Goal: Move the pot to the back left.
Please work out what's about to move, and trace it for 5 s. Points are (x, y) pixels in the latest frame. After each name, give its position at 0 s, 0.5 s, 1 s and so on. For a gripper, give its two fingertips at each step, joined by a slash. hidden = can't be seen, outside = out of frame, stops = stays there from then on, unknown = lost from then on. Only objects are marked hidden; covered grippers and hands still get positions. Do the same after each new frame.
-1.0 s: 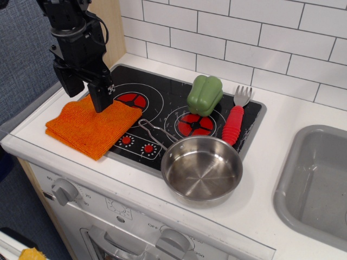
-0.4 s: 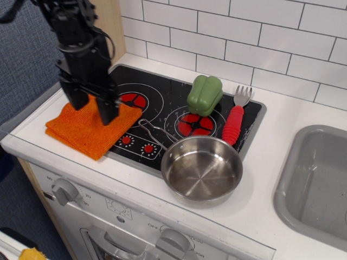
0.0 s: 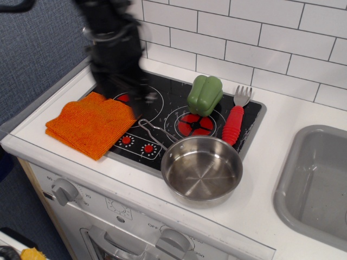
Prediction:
small steel pot: (200, 169) (200, 169) (203, 170) (212, 173) (209, 172) (196, 137) (165, 71) (146, 66) (134, 72) (135, 75) (136, 78)
black robot gripper: (108, 97)/(139, 115) (179, 147)/(213, 174) (228, 188)/(257, 227) (235, 196)/(256, 219) (235, 193)/(243, 203) (226, 148)/(236, 157) (190, 75)/(198, 82) (171, 70)/(178, 76) (158, 74)/(164, 80) (151, 68)/(166, 76) (144, 62)/(167, 72)

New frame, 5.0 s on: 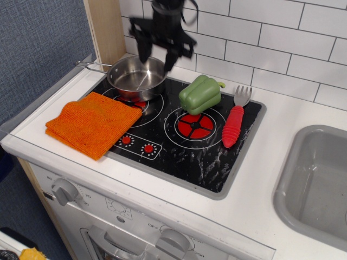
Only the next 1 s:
black robot gripper: (144, 62)/(167, 72) (133, 56)/(165, 69) (137, 69)/(166, 83)

